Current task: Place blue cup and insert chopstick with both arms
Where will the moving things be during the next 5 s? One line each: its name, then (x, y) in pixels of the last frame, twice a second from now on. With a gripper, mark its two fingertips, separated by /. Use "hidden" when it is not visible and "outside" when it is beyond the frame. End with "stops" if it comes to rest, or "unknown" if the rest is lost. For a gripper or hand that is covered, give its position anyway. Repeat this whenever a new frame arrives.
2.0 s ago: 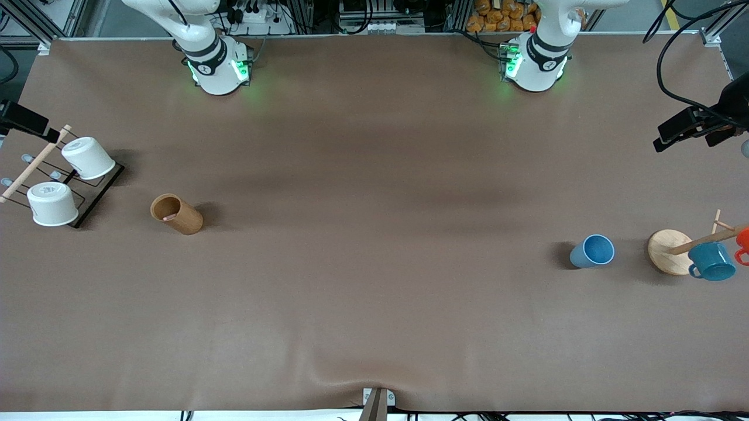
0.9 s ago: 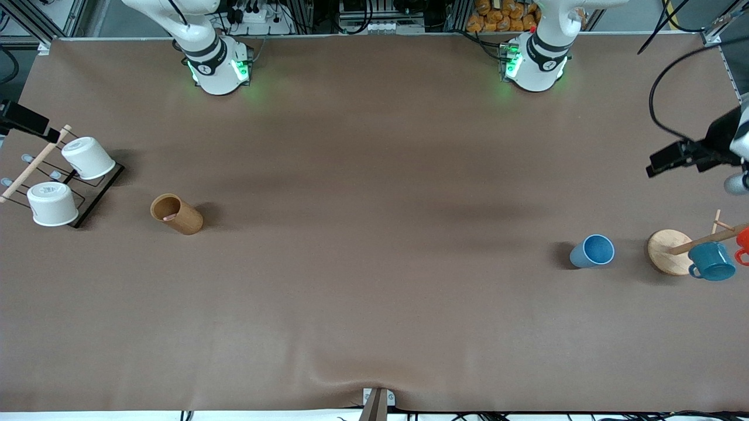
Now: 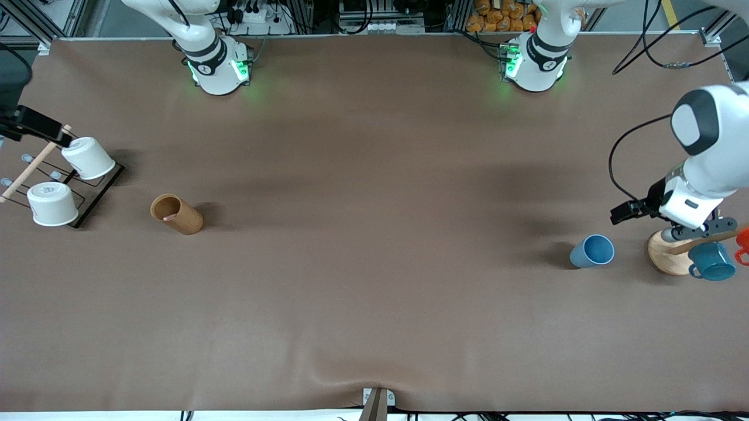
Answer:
blue cup: (592, 251) (592, 251) (592, 251) (575, 252) (549, 252) (506, 246) (455, 232) (403, 210) (376, 197) hidden hidden
robot's left gripper: (615, 222)/(649, 215) (607, 244)/(639, 237) (601, 251)/(629, 245) (605, 253)/(609, 252) (576, 254)/(577, 254) (518, 249)/(520, 250) (469, 236)/(471, 237) (408, 206)/(410, 206) (386, 195)/(388, 195) (385, 194)/(387, 194) (377, 204)/(399, 204)
robot's right gripper: (27, 138)/(72, 144) (99, 193)/(139, 195) (127, 206)/(165, 206) (141, 214)/(178, 210) (143, 219)/(179, 209) (147, 222)/(183, 212) (156, 219)/(177, 214) (161, 218)/(173, 215) (165, 217)/(168, 216) (158, 218)/(162, 217) (150, 208)/(154, 207)

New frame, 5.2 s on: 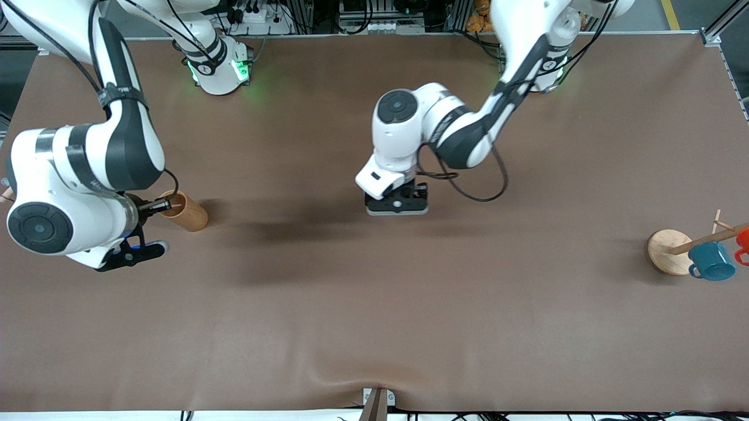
pink chopstick: (174, 209) (173, 207) (173, 208) hidden (280, 209) (345, 205) (358, 191) (370, 177) (377, 174) (380, 178) (381, 182)
robot's left gripper: (379, 210)/(410, 209) (423, 216)/(462, 208) (524, 220)/(565, 208) (591, 216)/(630, 199) (651, 189)/(695, 174) (678, 172)/(727, 161) (672, 167)/(721, 160) (663, 166)/(712, 160) (658, 166)/(706, 160) (637, 166)/(685, 162) (633, 166)/(680, 162)
robot's right gripper: (151, 207)/(156, 206) (151, 204)/(156, 203) (157, 205)/(161, 204) (191, 202)/(196, 200) (270, 194)/(274, 191) (336, 188)/(339, 185) (358, 170)/(361, 166) (369, 156)/(371, 153) (373, 156)/(375, 153) (381, 161)/(383, 158) (377, 165)/(379, 162)

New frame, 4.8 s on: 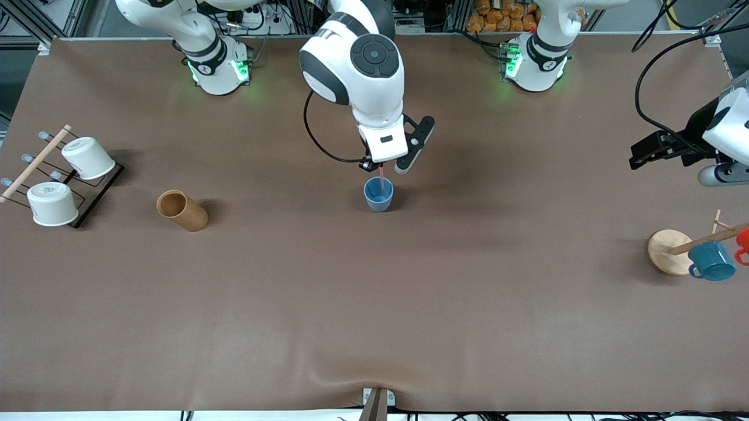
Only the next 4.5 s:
pink chopstick: (382, 180) (380, 184) (379, 187) (388, 197) stops
robot's right gripper: (379, 163)/(381, 160) (377, 168)/(379, 165) (377, 174)/(381, 168) (367, 184)/(384, 156) (322, 186)/(347, 157) (195, 185)/(237, 162) (72, 162)/(124, 151) (18, 122)/(67, 120) stops

